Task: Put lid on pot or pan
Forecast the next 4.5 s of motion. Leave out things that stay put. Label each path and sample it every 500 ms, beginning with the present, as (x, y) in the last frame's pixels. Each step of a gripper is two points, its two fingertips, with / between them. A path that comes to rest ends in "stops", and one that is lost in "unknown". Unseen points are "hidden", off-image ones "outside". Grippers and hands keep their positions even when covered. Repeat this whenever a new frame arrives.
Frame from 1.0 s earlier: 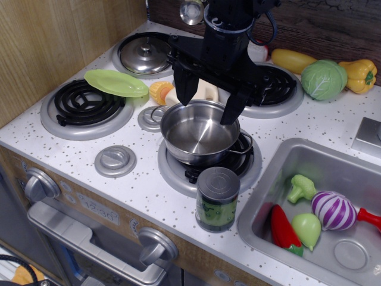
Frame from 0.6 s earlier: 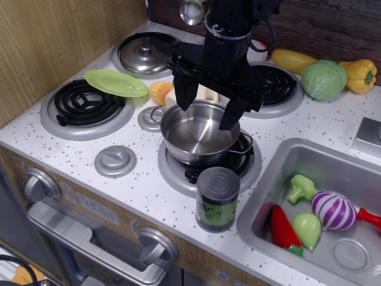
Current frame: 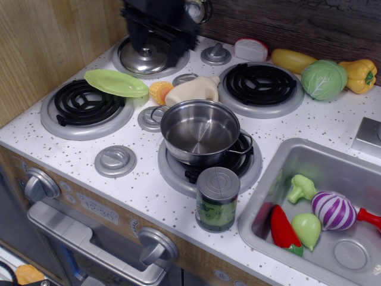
steel pot lid: (146, 55) (146, 55) (146, 55) (146, 55) (144, 54) (141, 52) (153, 40) (173, 59) (199, 90) (186, 111)
black robot gripper: (138, 51)/(171, 67) (127, 45)/(153, 56) (126, 43)/(149, 55) (131, 46)/(152, 57) (140, 49)/(148, 53) (136, 48)/(145, 52) (146, 33)/(160, 37) (166, 52)/(183, 57) (192, 83)/(210, 88) (177, 106)/(194, 110)

